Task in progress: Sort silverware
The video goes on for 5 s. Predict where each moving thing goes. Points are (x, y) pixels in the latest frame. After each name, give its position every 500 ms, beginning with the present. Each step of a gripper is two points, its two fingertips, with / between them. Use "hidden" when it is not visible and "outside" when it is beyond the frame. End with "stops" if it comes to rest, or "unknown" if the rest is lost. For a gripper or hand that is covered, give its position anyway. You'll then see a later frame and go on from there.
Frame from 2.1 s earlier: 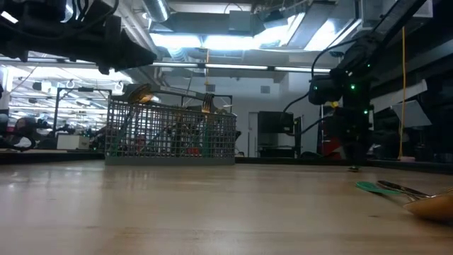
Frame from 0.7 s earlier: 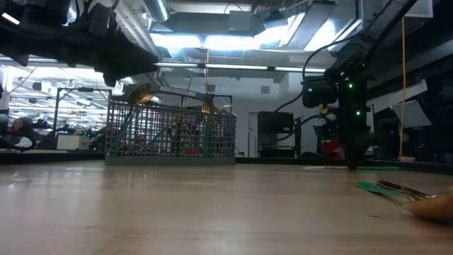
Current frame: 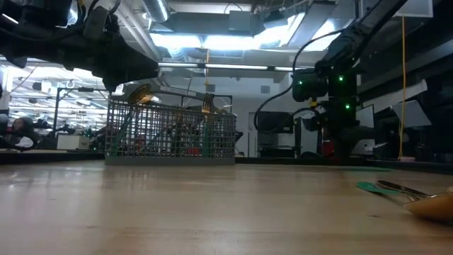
gold knife with green handle: (345, 168) (342, 168) (342, 168) (342, 168) (342, 168) (343, 168) (339, 169) (338, 169) (323, 164) (298, 148) (259, 104)
robot's left gripper: (158, 73)/(158, 66) (158, 73)/(158, 66) (158, 73)/(158, 67) (158, 74)/(158, 67) (158, 74)/(158, 67) (158, 74)/(158, 67) (158, 74)/(158, 67) (158, 74)/(158, 67) (158, 74)/(158, 67) (161, 91)/(162, 84) (165, 66)/(165, 58)
robot's right gripper: (343, 163)/(343, 162) (346, 163)/(342, 160) (336, 163)/(334, 161) (334, 162)/(333, 162) (335, 163)/(334, 163) (336, 172)/(335, 172) (334, 174)/(333, 173) (334, 174)/(333, 174) (330, 171)/(329, 172) (297, 144)/(296, 147) (252, 95)/(250, 99)

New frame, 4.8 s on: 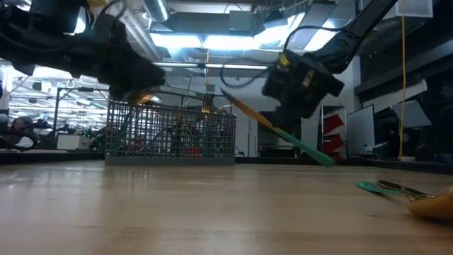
gold knife with green handle: (277, 130) (232, 65) (221, 42) (199, 30) (176, 57) (170, 86) (171, 101) (173, 106) (176, 111) stops
robot's left gripper: (165, 82)/(165, 75) (164, 57)/(163, 49) (164, 58)/(164, 50) (164, 41)/(164, 33) (160, 26)/(160, 19) (160, 29)/(160, 23) (160, 29)/(160, 23) (160, 29)/(160, 23) (161, 33)/(161, 27) (162, 38)/(160, 31) (172, 20)/(167, 8)
robot's right gripper: (274, 120)/(273, 124) (231, 53)/(229, 56) (223, 30)/(222, 32) (204, 10)/(204, 13) (174, 46)/(175, 47) (169, 72)/(170, 73) (168, 84)/(169, 85) (168, 88)/(171, 89) (170, 70)/(173, 72) (219, 43)/(219, 49) (283, 13)/(277, 29)

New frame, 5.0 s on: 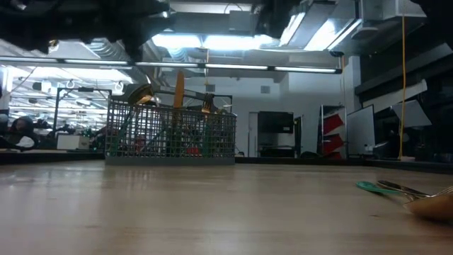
gold spoon with green handle: (411, 200) (411, 200) (411, 200) (411, 200) (411, 200) (408, 201) (403, 201) (348, 201) (326, 198) (312, 196) (312, 196)
robot's left gripper: (172, 20)/(167, 8) (249, 3)/outside (359, 64)/(379, 41) (379, 140)/(413, 121) (413, 176)/outside (442, 172)/outside (424, 204)/outside (375, 194)/(418, 175) (319, 177)/(349, 167) (308, 173)/(334, 169) (315, 191)/(344, 190)
robot's right gripper: (283, 13)/(277, 29) outside/(356, 10) outside outside outside outside outside outside stops

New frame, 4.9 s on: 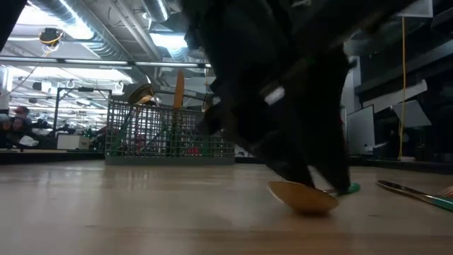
gold spoon with green handle: (312, 196) (310, 195) (296, 176) (226, 84) (166, 30) (163, 38) (164, 40) (156, 45) (135, 59) (125, 77) (130, 105)
gold knife with green handle: (420, 196) (420, 196) (443, 193) stops
robot's left gripper: (315, 184)/(344, 181) (315, 207)/(329, 211) (298, 180)/(298, 180) (241, 91)/(241, 91) (163, 32)/(163, 32) (161, 50)/(161, 50) (162, 37)/(162, 37) (164, 34)/(164, 34) (142, 40)/(142, 40) (115, 67)/(115, 67) (119, 90)/(115, 91)
robot's right gripper: outside outside outside outside outside outside/(448, 60) (446, 53)/(418, 51) (445, 52)/(419, 51) (429, 47)/(409, 47) (403, 51)/(389, 49) (392, 66)/(380, 65)

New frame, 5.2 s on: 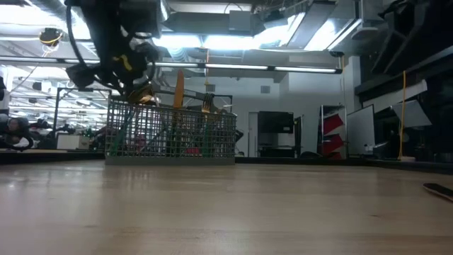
gold fork with green handle: hidden hidden hidden hidden hidden hidden hidden hidden (304, 53) (253, 58) (208, 66)
robot's left gripper: (130, 92)/(125, 95) (137, 79)/(131, 84) (135, 63)/(133, 68) (150, 55)/(150, 54) (157, 35)/(157, 29) (167, 56)/(168, 53) (171, 37)/(173, 35) (166, 18)/(170, 15) (166, 21)/(170, 20) (150, 43)/(154, 44) (146, 44)/(150, 45)
robot's right gripper: (395, 67)/(383, 65) (407, 70)/(392, 69) outside outside outside outside outside (348, 37)/(348, 37) (302, 45)/(303, 45) (228, 16)/(228, 16) (207, 55)/(208, 55)

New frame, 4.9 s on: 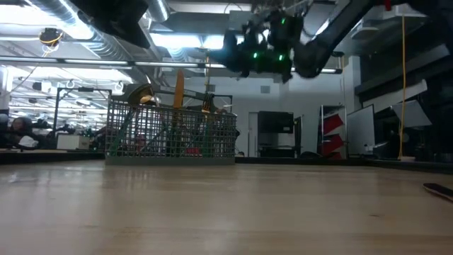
gold fork with green handle: (209, 58) (208, 93) (208, 115) (209, 122) stops
gold knife with green handle: (443, 193) (443, 193) (443, 193) (443, 193) (443, 193) (443, 193) (443, 193) (443, 193) (442, 200) (441, 210) (440, 218)
robot's left gripper: (146, 44)/(150, 45) (146, 44)/(150, 45) (146, 44)/(150, 45) (146, 46)/(150, 46) (152, 45)/(156, 44) (215, 41)/(220, 35) (280, 59)/(284, 51) (280, 71)/(284, 63) stops
robot's right gripper: (208, 46)/(209, 46) (204, 78)/(205, 79) (202, 92)/(205, 94) (203, 101)/(207, 104) (227, 86)/(230, 89) (289, 55)/(289, 62) (408, 25)/(389, 40) outside outside outside outside/(451, 206)

